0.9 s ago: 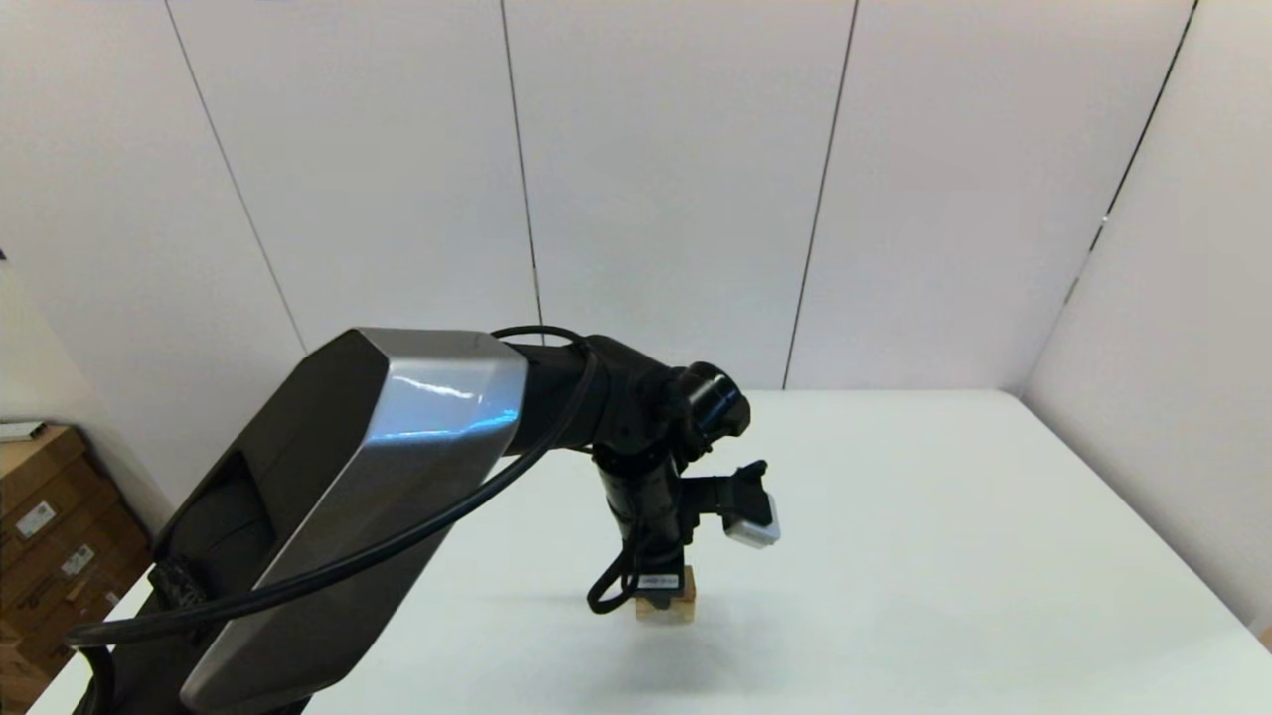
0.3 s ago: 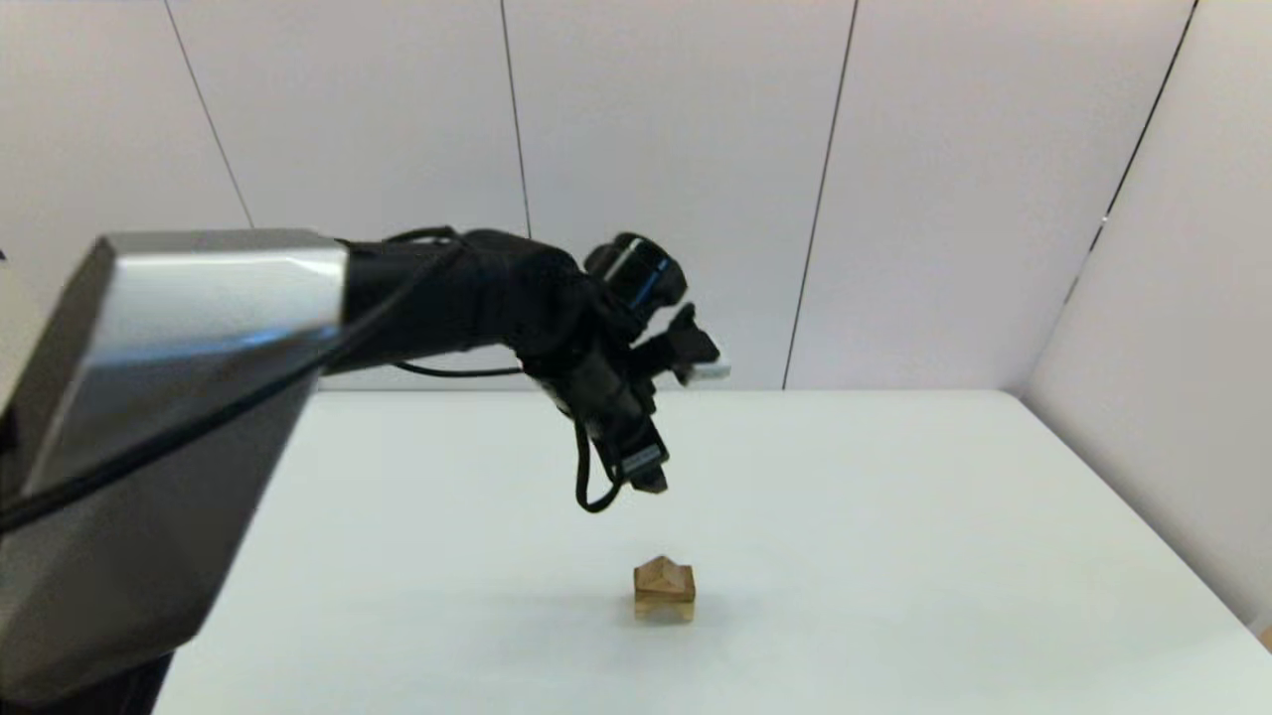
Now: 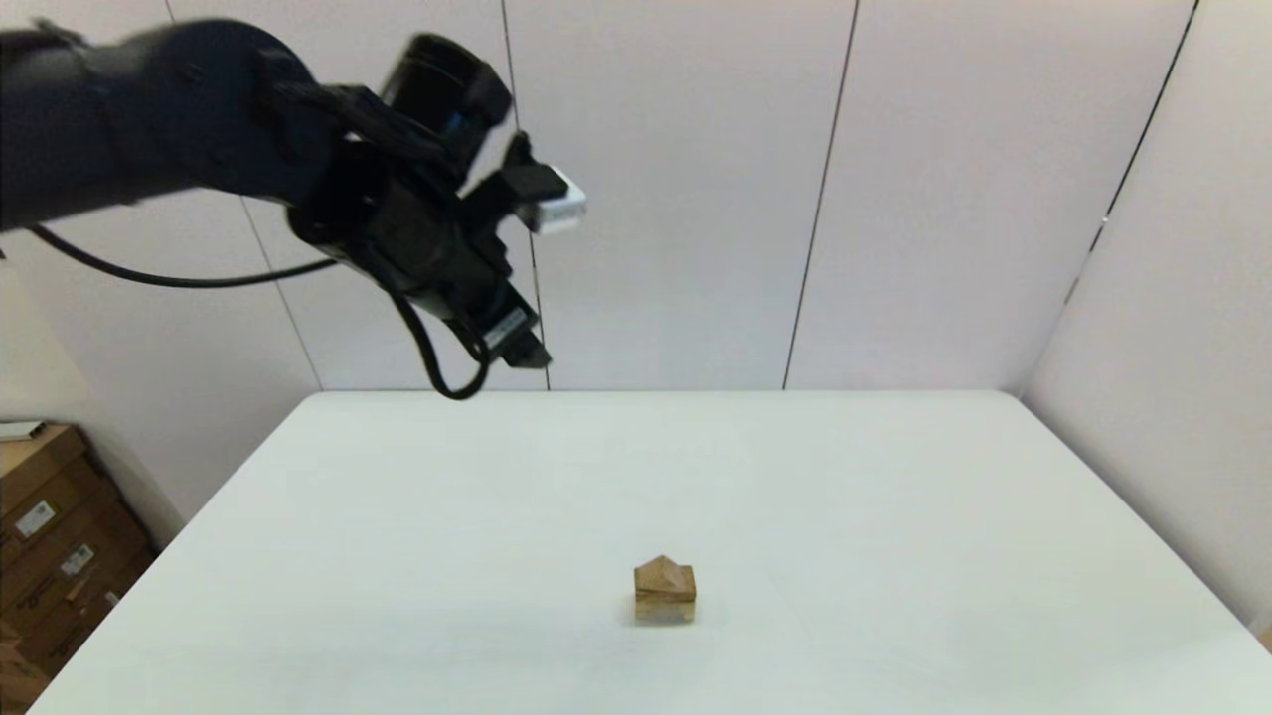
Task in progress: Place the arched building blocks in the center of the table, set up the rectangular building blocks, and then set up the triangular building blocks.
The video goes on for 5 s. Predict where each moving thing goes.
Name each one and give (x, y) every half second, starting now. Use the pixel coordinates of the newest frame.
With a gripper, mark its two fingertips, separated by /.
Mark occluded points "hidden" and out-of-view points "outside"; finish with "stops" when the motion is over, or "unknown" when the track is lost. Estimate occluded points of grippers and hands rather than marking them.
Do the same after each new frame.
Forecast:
robot's left gripper: (491, 292)/(548, 359) (83, 177)/(214, 269) outside outside outside outside outside outside outside outside outside

